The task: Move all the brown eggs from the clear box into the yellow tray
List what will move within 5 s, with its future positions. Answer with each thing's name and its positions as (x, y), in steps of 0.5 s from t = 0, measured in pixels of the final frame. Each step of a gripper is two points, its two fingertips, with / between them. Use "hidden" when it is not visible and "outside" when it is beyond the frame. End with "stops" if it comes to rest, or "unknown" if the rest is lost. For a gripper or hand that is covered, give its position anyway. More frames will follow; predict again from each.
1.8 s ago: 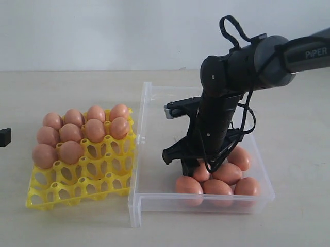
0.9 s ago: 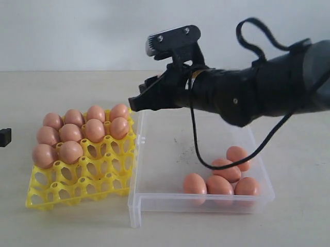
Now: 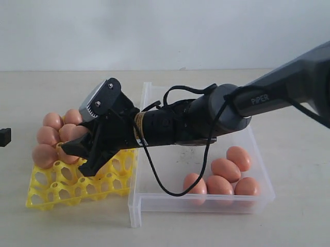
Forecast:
brown egg: (78, 136) (85, 135) (93, 133) (94, 135) (93, 137) (95, 132) (95, 135) (94, 140) stops
robot's right gripper: (62, 147)/(75, 129) (74, 146)/(88, 130) (79, 142)/(92, 127) (77, 139)/(90, 124) (77, 143)/(90, 128) (80, 138)/(93, 123) (78, 140)/(94, 121) (77, 116)/(95, 99) (174, 81)/(174, 81) (224, 132)/(224, 132) (211, 141)/(211, 141)

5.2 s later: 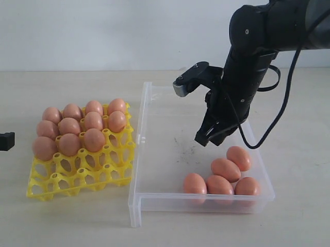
brown egg: (226, 171) (226, 171) (226, 171) (226, 171) (227, 171) (221, 157) (202, 121) hidden (112, 85) (112, 125) (115, 125)
brown egg: (238, 158) (238, 158) (238, 158) (238, 158) (239, 159) (240, 157) (239, 152) stops
robot's right gripper: (211, 141)/(211, 141) (210, 156)/(217, 145) (205, 156)/(216, 138) (208, 164)/(216, 145) (208, 179)/(217, 161) (212, 185)/(218, 170) (189, 134)/(201, 123) (143, 94)/(159, 84) (91, 86)/(108, 74) (94, 128)/(106, 115) (99, 131)/(110, 118)

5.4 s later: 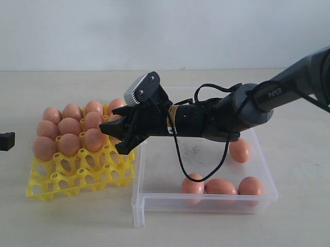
brown egg: (117, 126) (112, 126) (116, 134) (117, 137) stops
brown egg: (239, 150) (239, 150) (239, 150) (239, 150) (239, 150) (239, 150) (239, 150) (238, 151) (235, 152) (232, 153) (234, 157)
brown egg: (193, 188) (193, 188) (193, 188) (193, 188) (193, 188) (193, 188) (193, 188) (193, 188) (194, 188) (194, 188) (201, 190)
robot's right gripper: (100, 127)/(111, 115) (96, 128)/(106, 116) (94, 129)/(108, 115) (102, 91)/(108, 86) (213, 49)/(213, 49) (245, 93)/(245, 93) (215, 127)/(230, 122) (216, 146)/(238, 140) (217, 154)/(238, 148) (214, 156)/(233, 149) (216, 164)/(241, 154)

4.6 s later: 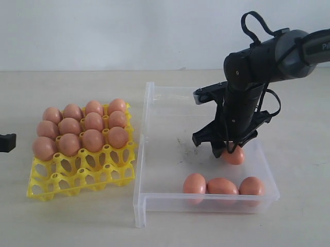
brown egg: (232, 153) (235, 158) (234, 152) (201, 110) (101, 81) (54, 134) (35, 145) (33, 151) (31, 157) (29, 160) hidden
brown egg: (194, 188) (203, 190) (207, 190) stops
brown egg: (223, 191) (228, 190) (232, 190) stops
robot's right gripper: (214, 156)/(233, 149) (217, 166)/(242, 155) (220, 164)/(237, 156) (187, 102)/(204, 96) (87, 82)/(106, 69) (32, 140)/(49, 124) (10, 153)/(23, 137) (12, 156)/(26, 143) (3, 169)/(19, 154) (4, 169)/(20, 154) (5, 171)/(20, 156)

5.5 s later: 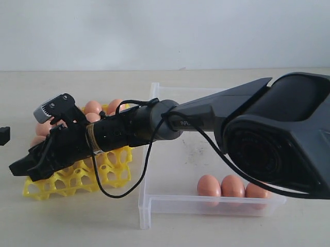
brown egg: (209, 190) (209, 190) (209, 190) (209, 190) (209, 190) (209, 190) (209, 190) (209, 190) (209, 190) (210, 191) (208, 181)
robot's right gripper: (3, 171)/(24, 155) (5, 166)/(26, 148) (17, 119)/(18, 118) (82, 68)/(82, 68) (122, 52)/(122, 52) (220, 51)/(220, 51) (296, 57)/(296, 57) (212, 130)/(212, 130) (187, 162)/(206, 153) (192, 191)/(212, 181) (193, 196)/(210, 186)

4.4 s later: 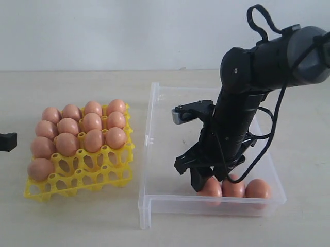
brown egg: (209, 190) (211, 192) (196, 139) (136, 101) (94, 91) (74, 125) (61, 147) (60, 150) (57, 154) (59, 154) (60, 154)
robot's right gripper: (192, 188)/(212, 179) (194, 200)/(211, 191) (177, 143)/(193, 134) (140, 100)/(158, 90) (69, 87)/(91, 73) (52, 142)/(66, 125) (43, 164)/(55, 146) (38, 158)/(51, 141) (40, 165)/(53, 148) stops

